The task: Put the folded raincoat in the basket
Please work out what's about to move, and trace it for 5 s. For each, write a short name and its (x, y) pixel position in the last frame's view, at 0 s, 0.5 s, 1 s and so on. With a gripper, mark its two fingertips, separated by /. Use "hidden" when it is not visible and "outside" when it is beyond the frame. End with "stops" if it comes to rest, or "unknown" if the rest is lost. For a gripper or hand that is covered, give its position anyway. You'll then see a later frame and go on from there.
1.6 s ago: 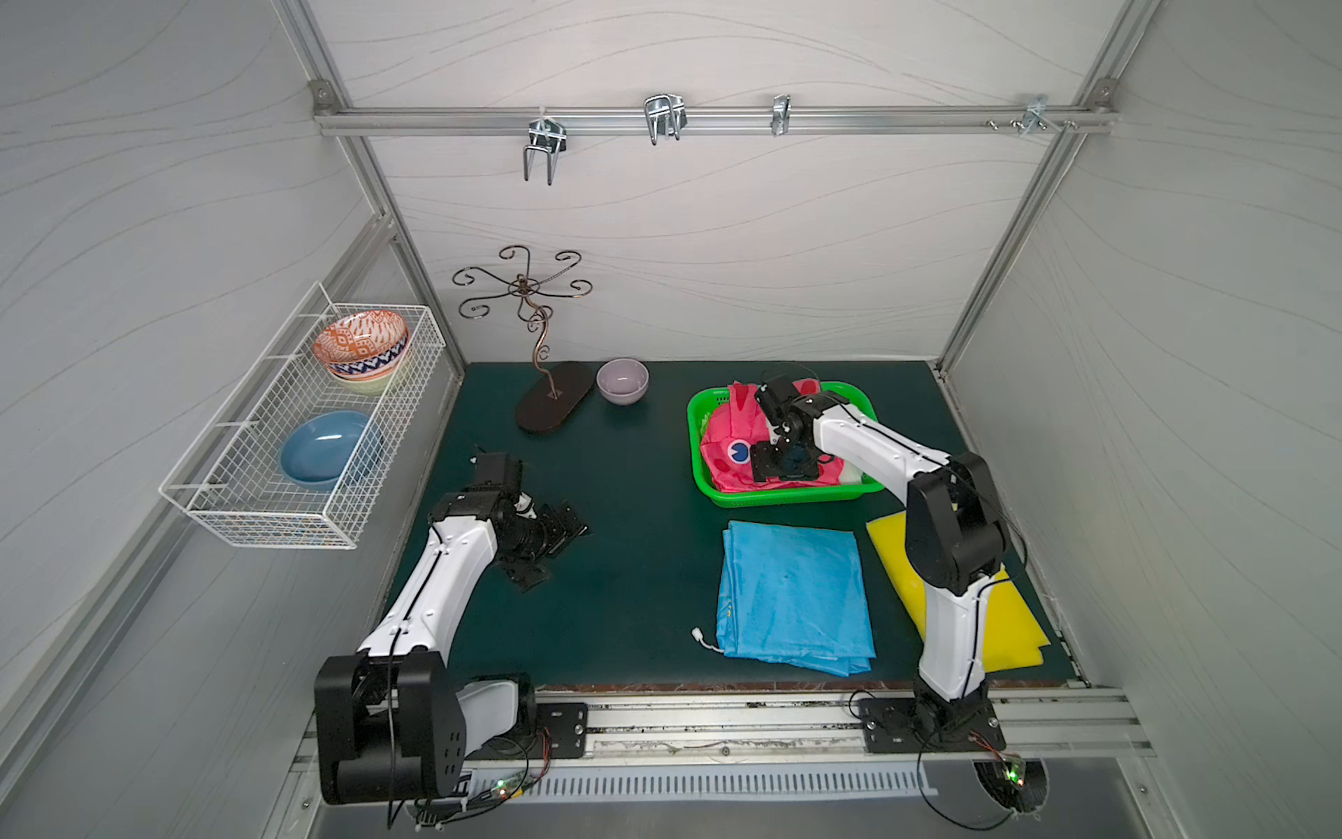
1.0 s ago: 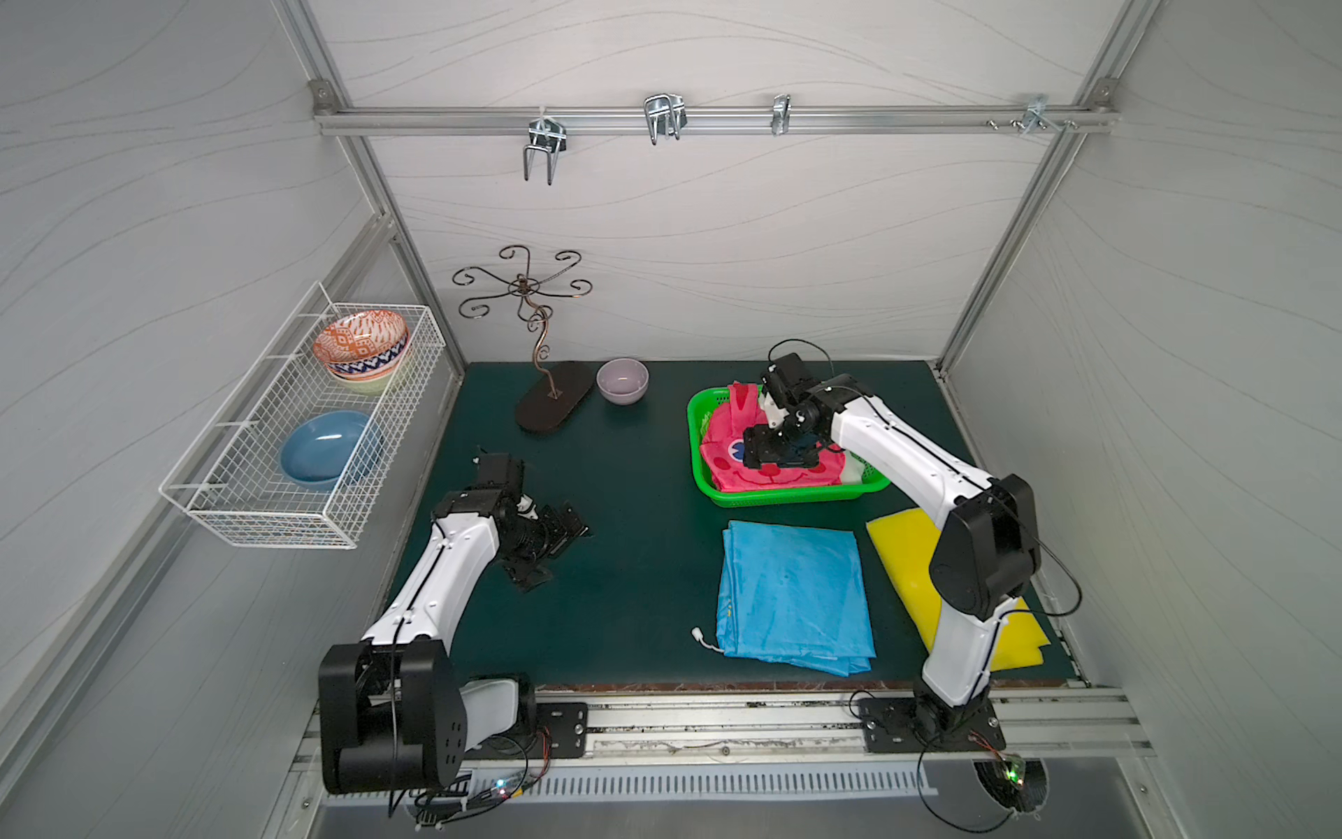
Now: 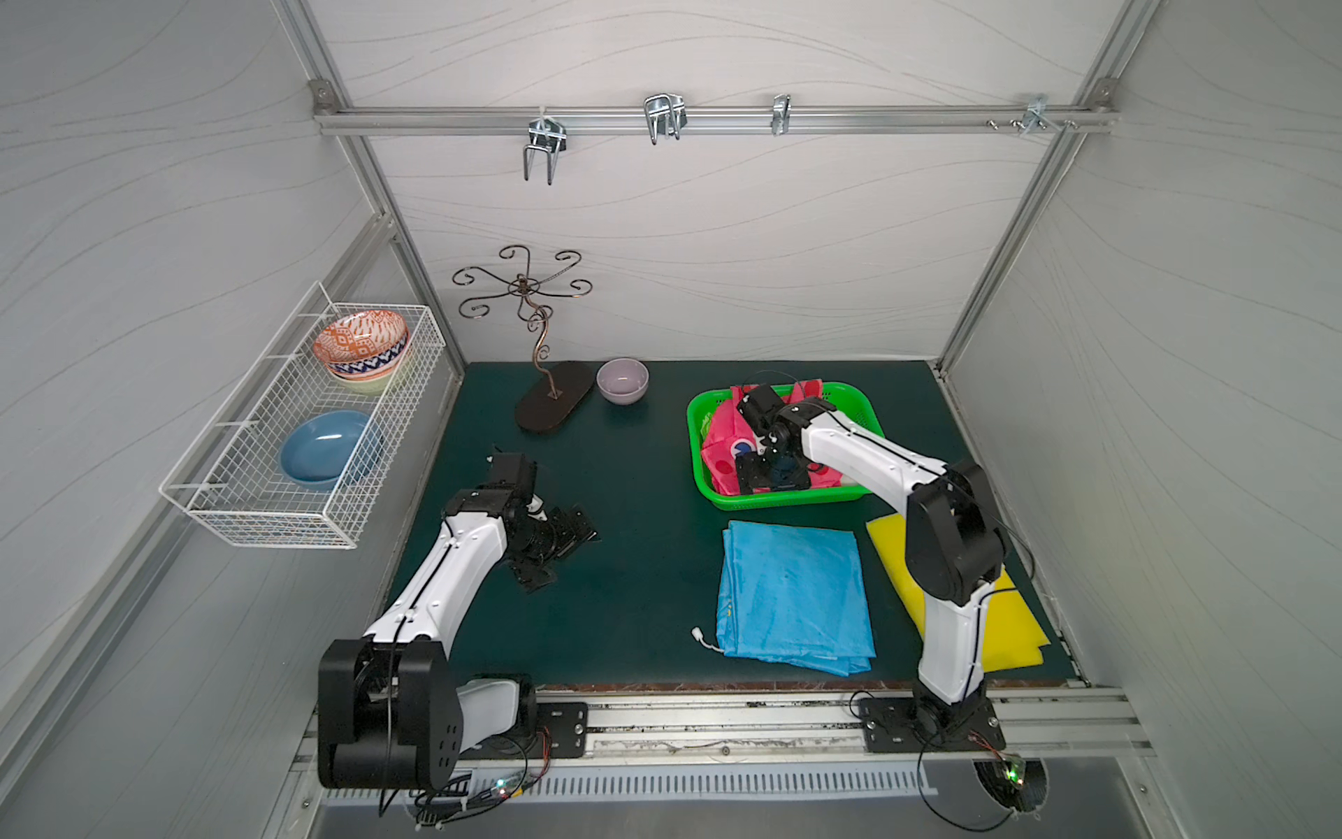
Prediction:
green plastic basket: (788, 445) (788, 445) (788, 445) (772, 450) (733, 464) (688, 478) (635, 474) (617, 472) stops
pink rabbit raincoat: (772, 445) (772, 445) (772, 445) (758, 450) (721, 462) (675, 478) (625, 473) (608, 470) stops
white folded raincoat: (801, 453) (801, 453) (801, 453) (786, 459) (746, 472) (702, 485) (648, 479) (631, 476) stops
robot's left gripper: (557, 573)/(599, 538) (601, 518)/(649, 496) (658, 490)/(704, 479) (650, 484)/(697, 477) (588, 506)/(637, 493) (542, 545)/(592, 522) (533, 538)/(585, 511) (610, 541)/(661, 533) (685, 575)/(732, 578) (699, 607)/(744, 612) (723, 612)/(740, 612)
robot's right gripper: (745, 488)/(784, 485) (816, 461)/(862, 476) (813, 484)/(860, 498) (810, 496)/(857, 508) (786, 514)/(831, 519) (770, 496)/(808, 502) (690, 465)/(720, 464) (733, 452)/(769, 459) (811, 548)/(851, 574) (827, 577)/(863, 614) (821, 573)/(852, 611)

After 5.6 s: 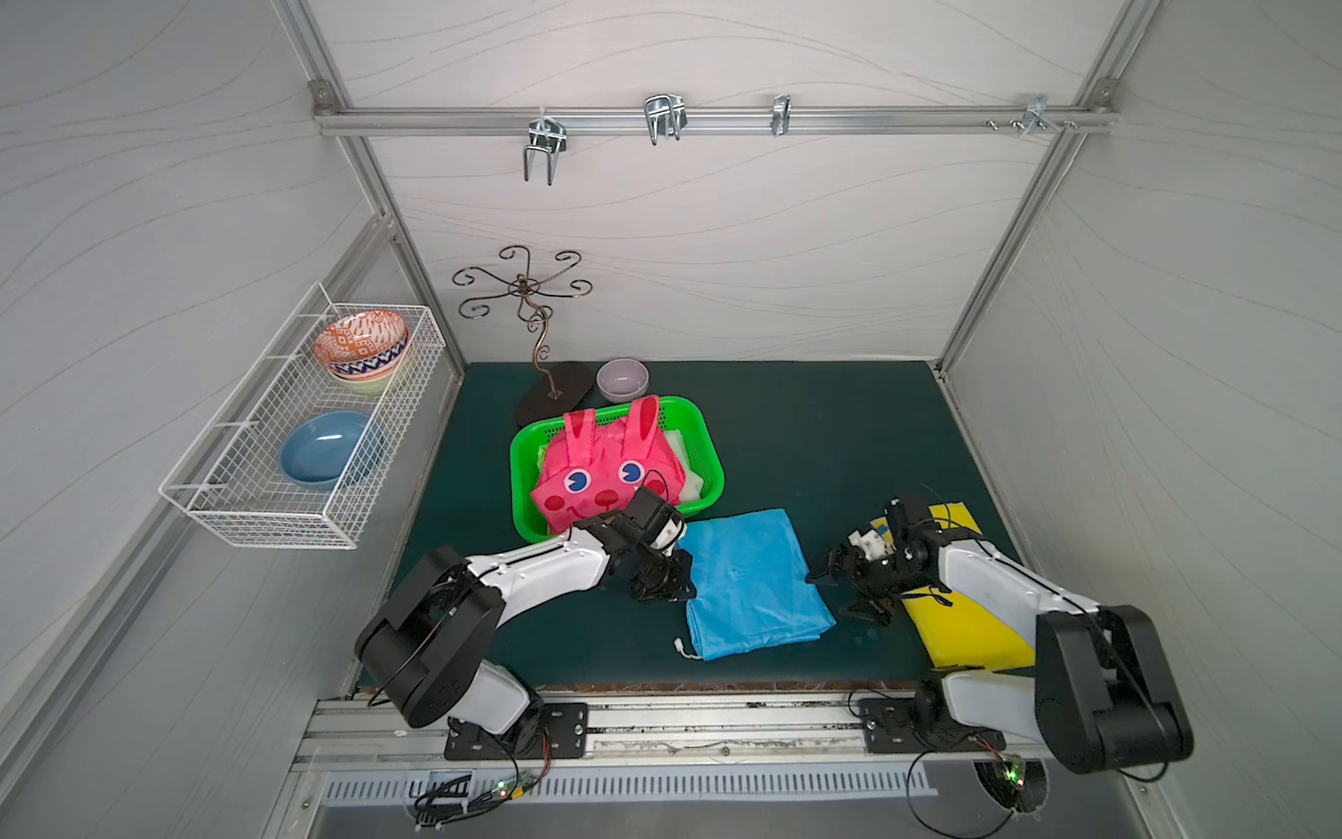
blue folded raincoat: (751, 585) (744, 589) (721, 586) (698, 577) (698, 577) (698, 577) (698, 577) (697, 577) (701, 578) (713, 573) (703, 523)
robot's left gripper: (694, 593)/(694, 593) (681, 603)/(682, 602) (667, 601)/(668, 601) (637, 595)/(638, 595) (637, 595)/(638, 595) (637, 595)/(638, 595) (637, 595)/(638, 595) (639, 596)/(639, 596) (640, 594)/(641, 593) (629, 586)/(641, 584) (552, 569)/(603, 552)
robot's right gripper: (806, 580)/(839, 611) (798, 579)/(821, 610) (768, 591)/(787, 613) (764, 592)/(781, 614) (766, 586)/(780, 610) (762, 578)/(784, 601) (750, 576)/(761, 597) (735, 583)/(742, 593) (740, 592)/(740, 592) (753, 576)/(753, 577) (736, 507)/(737, 508)

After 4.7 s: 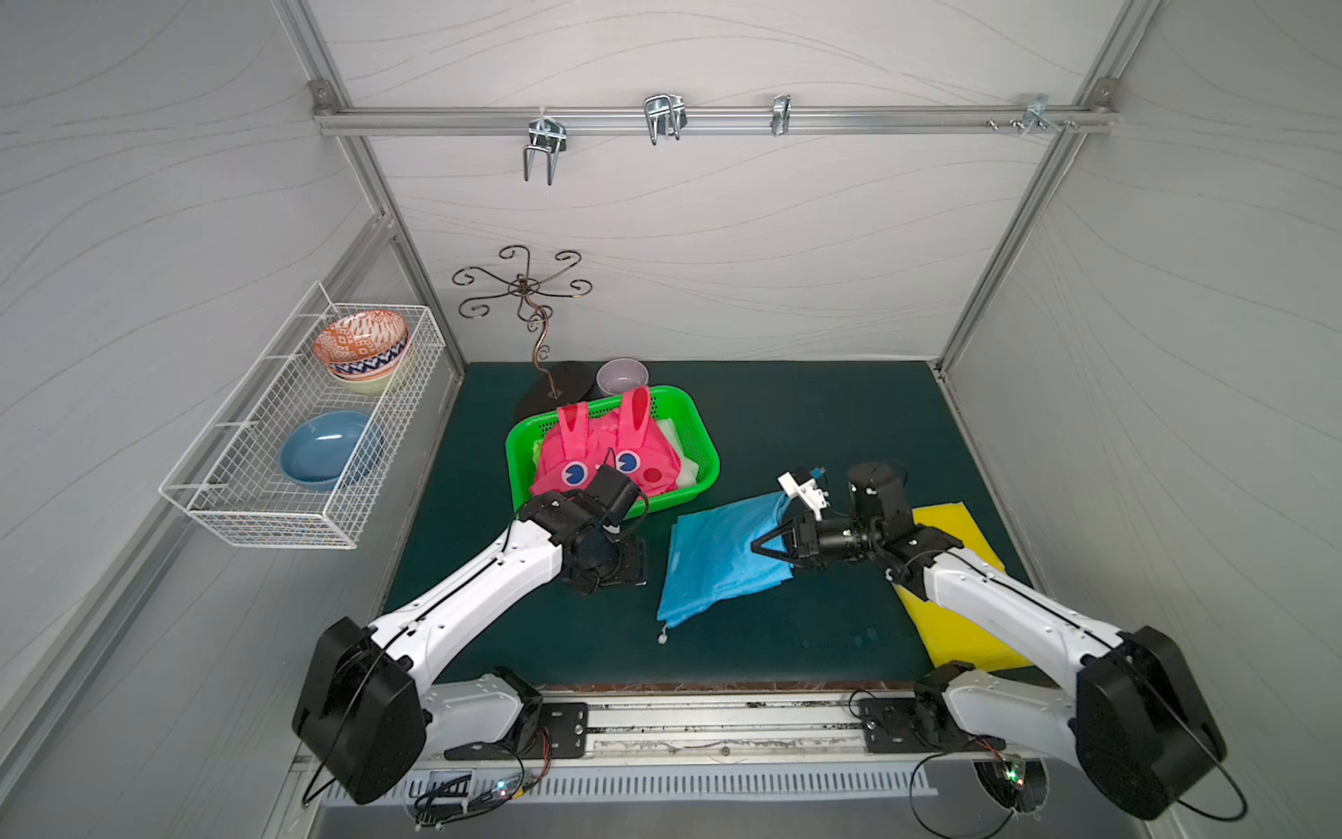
blue folded raincoat: (728, 552) (687, 504) (621, 464) (566, 442) (565, 453) (590, 462) (604, 458) stops
robot's left gripper: (606, 578)/(642, 573) (516, 571)/(571, 543) (491, 588)/(538, 544) (472, 587)/(510, 536) (460, 586)/(497, 535) (479, 564)/(511, 518) (549, 513)/(580, 488) (579, 509)/(606, 490) (558, 520)/(586, 499) (528, 522)/(558, 500) (511, 518)/(544, 493)
robot's right gripper: (752, 548)/(752, 549) (717, 484)/(718, 484) (628, 438)/(629, 438) (564, 422)/(565, 422) (565, 425)/(566, 425) (629, 454)/(629, 455) (645, 464)/(645, 465) (646, 471)/(647, 472) (647, 476)/(648, 476) (653, 476)/(659, 481) (669, 481)/(681, 488)

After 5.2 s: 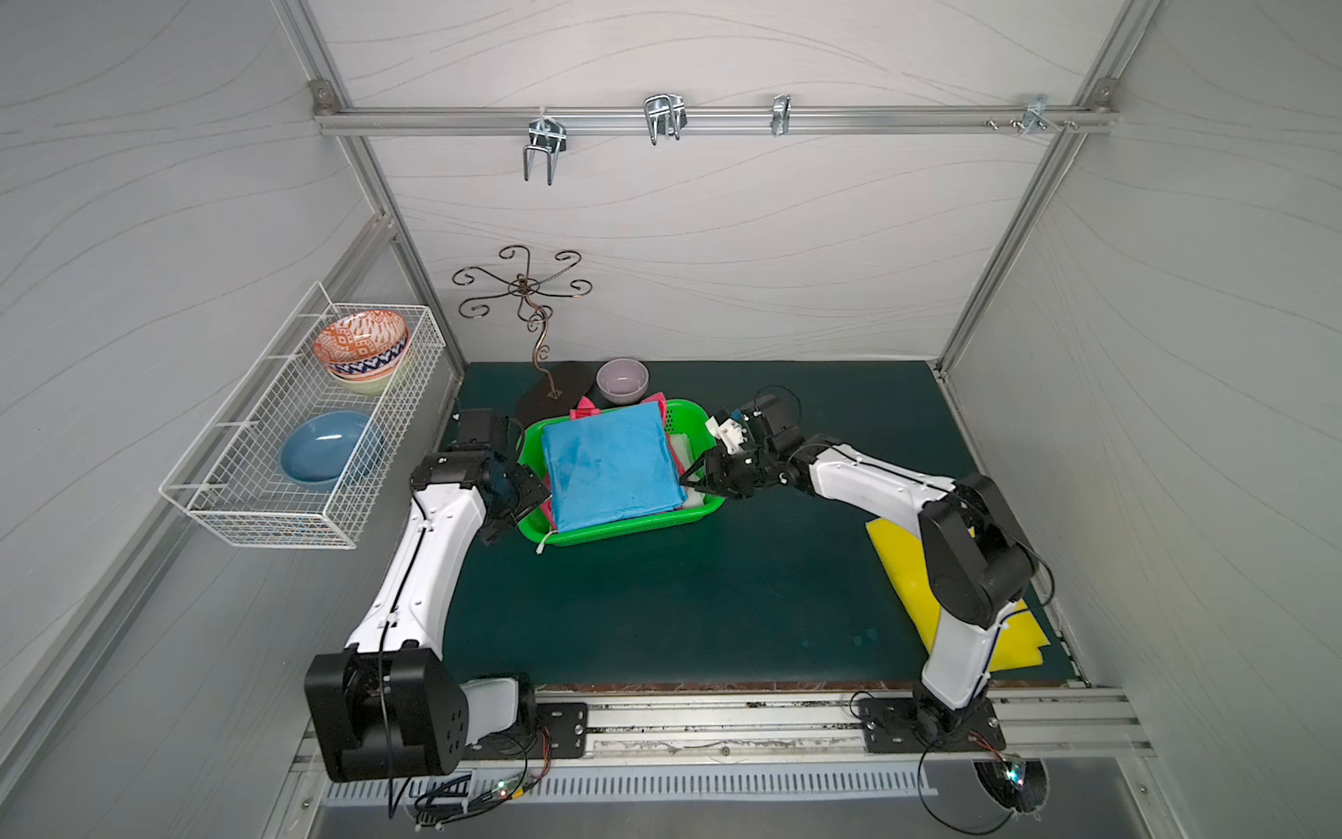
green plastic basket: (621, 472) (621, 472) (642, 477) (667, 484) (669, 485) (669, 485) (660, 483) (620, 482) (575, 484) stops
pink rabbit raincoat: (610, 468) (610, 468) (630, 472) (657, 478) (658, 478) (658, 478) (651, 477) (613, 476) (572, 478) stops
blue folded raincoat: (610, 466) (610, 466) (630, 471) (657, 480) (658, 480) (658, 480) (651, 477) (613, 477) (570, 481) stops
yellow folded raincoat: (958, 589) (958, 589) (958, 589) (958, 589) (958, 589) (954, 584) (911, 549) (849, 540) (820, 558) stops
white folded raincoat: (635, 476) (635, 476) (656, 481) (682, 490) (684, 491) (684, 491) (675, 489) (635, 489) (590, 492) stops
robot's left gripper: (502, 523)/(537, 497) (478, 557)/(530, 521) (464, 568)/(519, 532) (533, 534)/(589, 512) (645, 502)/(703, 506) (781, 480)/(835, 492) (789, 483)/(838, 493) (740, 462)/(788, 466) (691, 479)/(739, 481) (735, 515)/(782, 522) (749, 535)/(793, 541)
robot's right gripper: (681, 480)/(696, 486) (717, 467)/(747, 464) (718, 481)/(749, 479) (769, 500)/(803, 508) (896, 500)/(932, 539) (923, 531)/(948, 578) (894, 496)/(918, 537) (807, 498)/(837, 529) (787, 532)/(821, 561) (877, 546)/(910, 591) (873, 575)/(903, 623)

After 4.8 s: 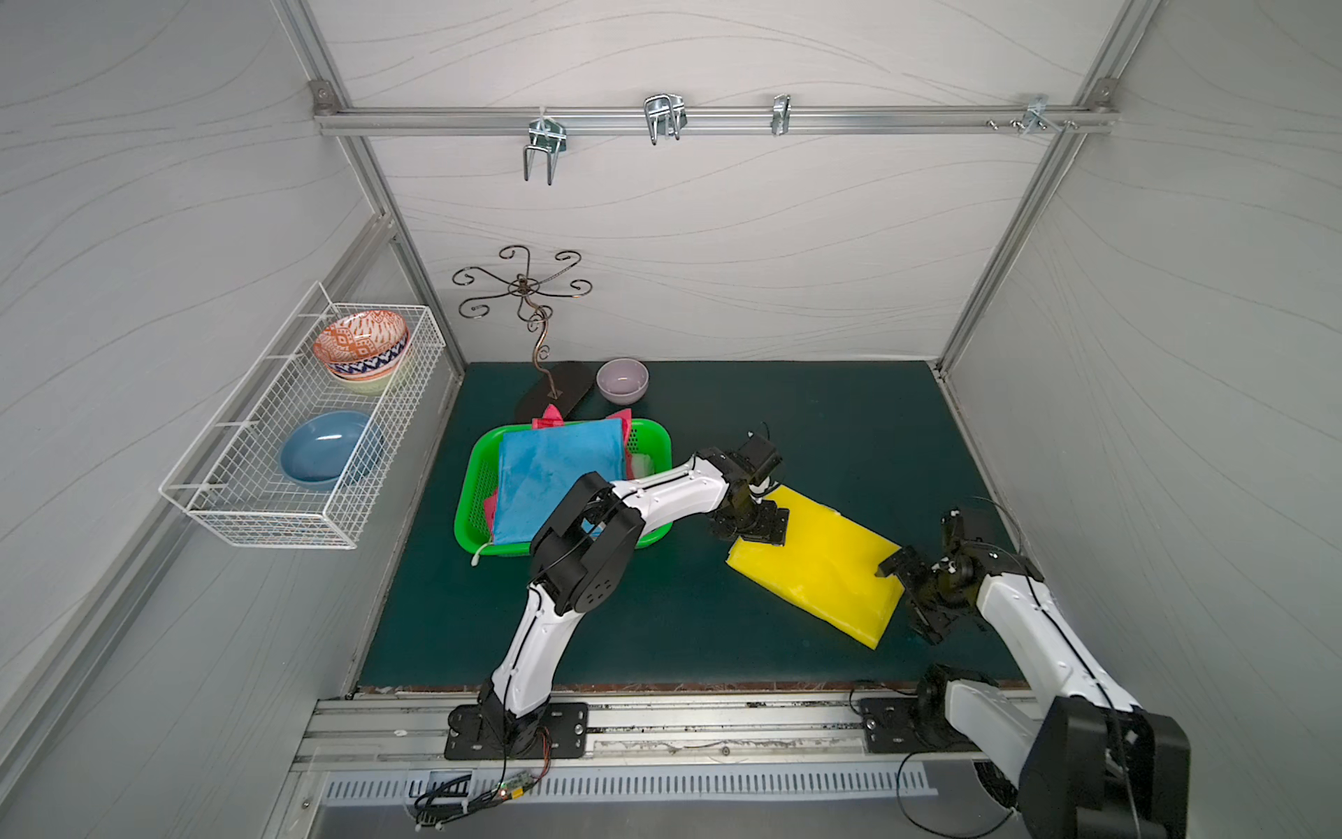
yellow folded raincoat: (820, 564) (829, 565) (812, 551) (794, 536) (791, 533) (793, 533) (795, 530) (781, 512) (768, 505) stops
robot's left gripper: (741, 535)/(785, 542) (767, 537)/(797, 539) (729, 531)/(741, 530) (701, 522)/(718, 521) (715, 518)/(741, 516) (727, 520)/(750, 518) (742, 521)/(742, 521) (741, 494)/(742, 493) (729, 488)/(729, 488) (718, 475)/(719, 475) (716, 482)/(717, 481)
robot's right gripper: (878, 575)/(909, 623) (868, 575)/(896, 621) (838, 542)/(861, 577) (829, 534)/(863, 564) (860, 537)/(882, 568) (855, 528)/(866, 551) (855, 529)/(866, 551) (856, 531)/(873, 558) (831, 527)/(844, 555) (834, 530)/(850, 563) (822, 534)/(831, 583)

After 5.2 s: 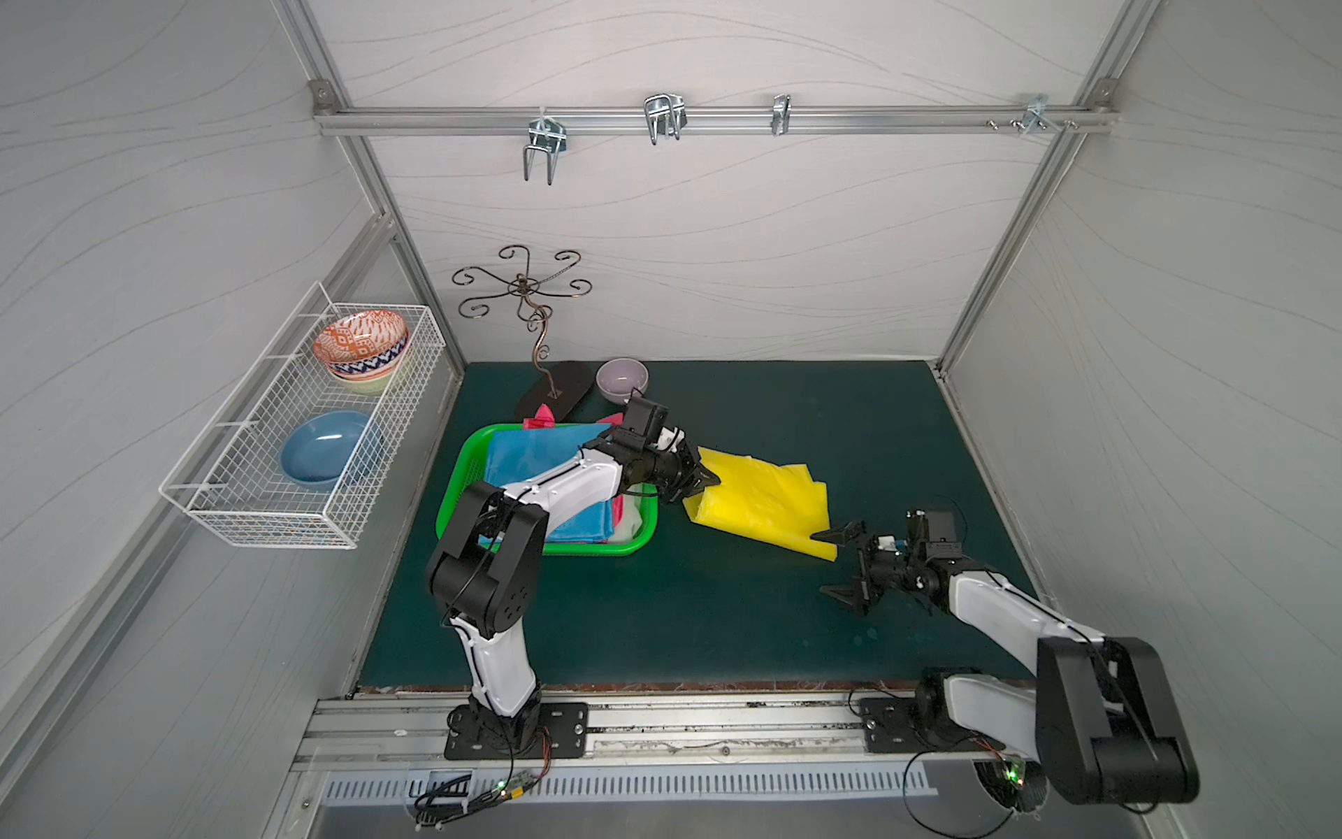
yellow folded raincoat: (761, 501) (757, 505) (764, 510) (771, 515) (776, 518) (776, 516) (782, 516) (795, 519) (796, 522) (792, 522) (784, 514)
robot's left gripper: (717, 480)/(717, 479) (716, 490)/(716, 490) (728, 501)/(728, 500) (730, 517)/(731, 516) (727, 524)/(728, 523) (723, 528)/(725, 526) (709, 502)/(727, 493) (736, 511)/(769, 554) (756, 522)/(758, 574) (759, 523)/(761, 542) (757, 508)/(757, 509)
robot's right gripper: (811, 538)/(820, 589) (786, 530)/(792, 582) (781, 514)/(780, 564) (788, 507)/(781, 550) (792, 514)/(789, 546) (790, 526)/(790, 532) (811, 506)/(811, 507) (827, 518)/(827, 519) (825, 516)/(825, 517) (824, 518)/(824, 519) (816, 490)/(816, 492)

